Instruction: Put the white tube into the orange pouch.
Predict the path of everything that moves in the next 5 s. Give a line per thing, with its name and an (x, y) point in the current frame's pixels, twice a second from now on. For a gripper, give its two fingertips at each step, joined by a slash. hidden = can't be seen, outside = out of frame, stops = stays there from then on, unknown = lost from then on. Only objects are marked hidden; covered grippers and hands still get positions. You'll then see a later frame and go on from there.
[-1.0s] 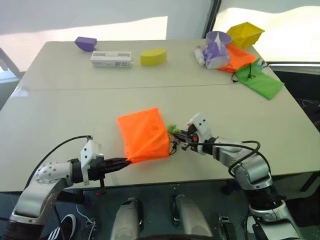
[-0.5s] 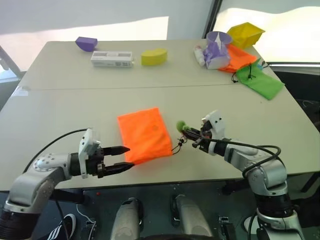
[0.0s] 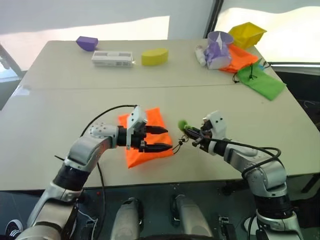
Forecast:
orange drawstring pouch: (146, 136) (148, 136) (150, 136) (150, 136) (150, 136) (150, 136) (150, 136) (150, 135) (147, 131) (146, 130) (150, 130)
green plush keychain: (185, 127) (186, 123) (187, 120) (187, 120) (187, 121) (186, 120) (186, 120) (189, 116) (209, 98) (217, 97) (208, 116)
left gripper: (168, 131)/(173, 146) (181, 136)/(183, 150) (185, 130)/(188, 145) (185, 134)/(186, 142) (185, 135)/(185, 139) (184, 136)/(184, 140) (185, 136)/(185, 139) (182, 138)/(182, 140) (170, 143)/(170, 145) (162, 146)/(161, 149) (168, 125)/(167, 144)
right gripper: (183, 130)/(186, 128) (184, 128)/(187, 126) (186, 125)/(188, 123) (186, 125)/(188, 123) (186, 125)/(188, 124) (185, 125)/(187, 123) (184, 125)/(186, 123) (188, 121)/(190, 119) (206, 103)/(209, 101) (214, 102)/(217, 100) (202, 109)/(220, 109)

